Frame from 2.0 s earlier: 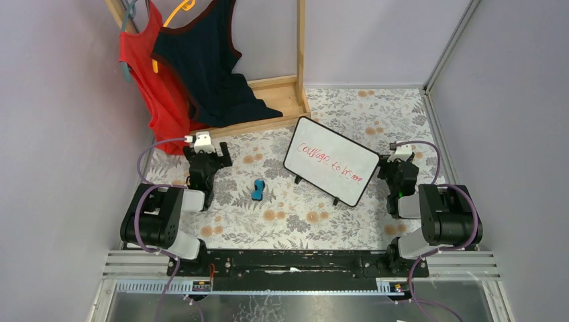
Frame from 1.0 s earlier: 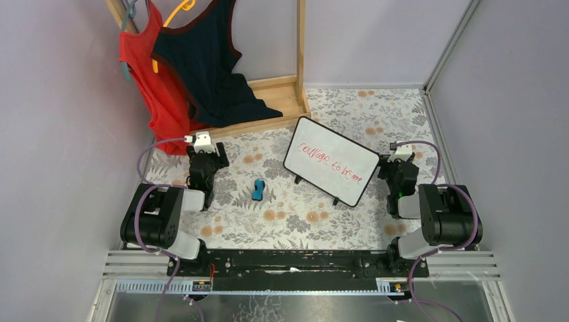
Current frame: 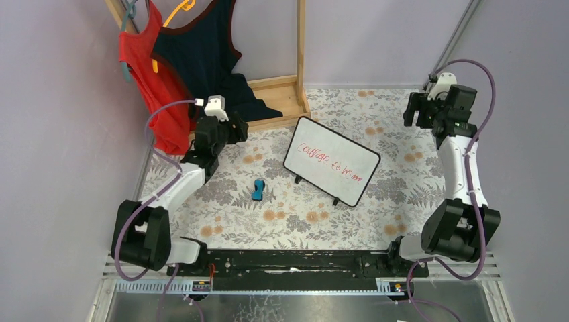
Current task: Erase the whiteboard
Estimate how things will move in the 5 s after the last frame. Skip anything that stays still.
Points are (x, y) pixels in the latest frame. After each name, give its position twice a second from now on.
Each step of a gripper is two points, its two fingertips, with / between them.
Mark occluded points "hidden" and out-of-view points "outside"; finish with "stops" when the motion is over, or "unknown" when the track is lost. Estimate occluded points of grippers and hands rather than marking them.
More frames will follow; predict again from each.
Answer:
left gripper: (220, 117)/(242, 116) (242, 131)/(255, 139) (259, 142)/(269, 150) (263, 149)/(271, 157) (265, 151)/(273, 159) (266, 154)/(275, 160) (265, 158)/(274, 163) (264, 161)/(273, 166) (263, 163)/(272, 167) (262, 163)/(271, 168) (256, 169)/(267, 170)
right gripper: (406, 125)/(420, 127) (394, 135)/(403, 145) (396, 154)/(405, 161) (388, 158)/(396, 164) (380, 159)/(388, 164) (371, 158)/(378, 165) (368, 159)/(374, 165) (364, 160)/(369, 165) (363, 160)/(367, 164) stops

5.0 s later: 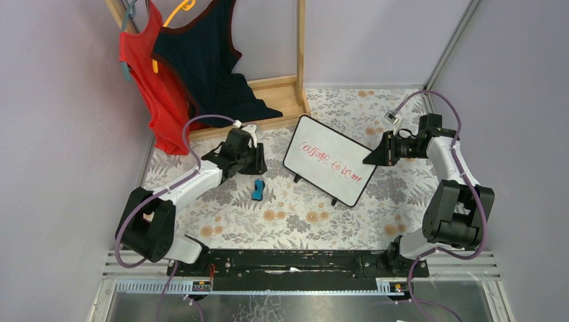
blue eraser: (258, 189) (258, 189) (258, 189) (257, 189) (257, 189) (257, 189) (259, 187) (267, 176) (283, 155) (295, 151) (305, 150)
left gripper: (256, 169)/(267, 170) (252, 185)/(267, 186) (250, 189)/(266, 190) (249, 190)/(265, 191) (250, 189)/(265, 190) (251, 190)/(264, 191) (253, 187)/(265, 188) (262, 175)/(273, 176) (280, 152)/(288, 158) (292, 148)/(299, 155) (302, 146)/(309, 153)

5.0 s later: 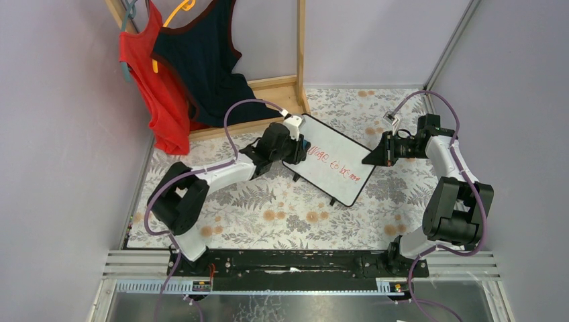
blue eraser: (303, 149) (326, 151) (326, 152) (320, 150) (301, 143) (299, 141) (302, 145) (305, 148) (308, 150) (321, 155) (334, 159)
left gripper: (300, 146)/(308, 153) (323, 148)/(331, 156) (323, 149)/(330, 157) (316, 147)/(323, 154) (298, 140)/(306, 147) (296, 138)/(304, 145) (298, 141)/(306, 148) (301, 144)/(309, 151) (305, 146)/(313, 153) (317, 151)/(325, 159) (330, 156)/(337, 164)

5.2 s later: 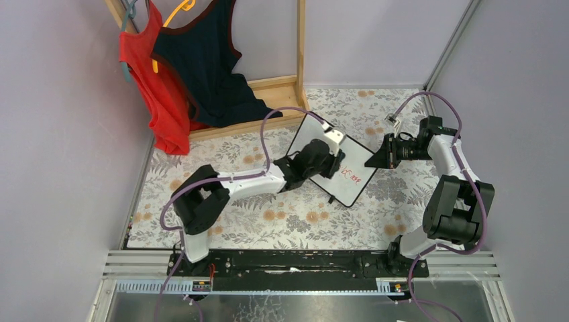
blue eraser: (338, 161) (344, 168) (337, 164) (323, 153) (341, 165) hidden hidden hidden hidden (330, 163) hidden
left gripper: (334, 157)/(341, 165) (340, 164)/(347, 172) (333, 160)/(341, 168) (319, 149)/(326, 157) (339, 163)/(346, 171) (352, 172)/(358, 180) (358, 178)/(365, 186) (359, 174)/(364, 182) (344, 167)/(350, 175) (335, 166)/(342, 174) (352, 181)/(358, 189)

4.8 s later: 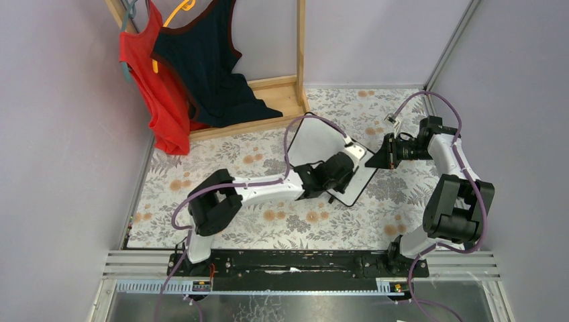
left gripper: (347, 174)/(353, 182) (357, 188)/(364, 196) (367, 183)/(373, 191) (354, 173)/(361, 181) (344, 165)/(351, 173) (326, 155)/(333, 162) (300, 145)/(308, 151) (278, 148)/(287, 152) (256, 152)/(267, 154) (235, 156)/(247, 156) (237, 166)/(248, 165)

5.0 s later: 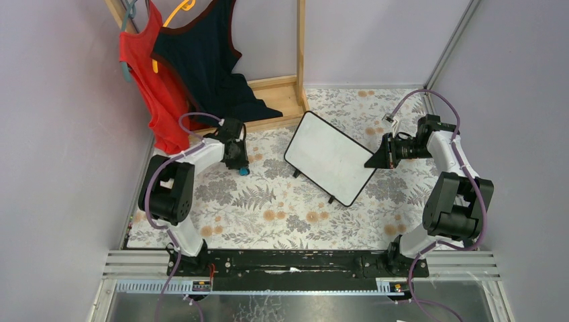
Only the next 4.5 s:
left gripper: (237, 166)/(248, 165) (240, 165)/(251, 164) (242, 164)/(253, 163) (240, 162)/(254, 161) (233, 159)/(257, 158) (231, 158)/(255, 156) (226, 154)/(250, 152) (221, 155)/(245, 150) (217, 157)/(241, 152) (214, 160)/(237, 155)
right gripper: (364, 164)/(365, 166) (364, 164)/(365, 166) (364, 164)/(365, 166) (364, 164)/(365, 166) (364, 164)/(365, 166) (361, 168)/(367, 171) (362, 164)/(370, 169) (376, 159)/(387, 165) (393, 156)/(407, 161) (397, 160)/(413, 166)

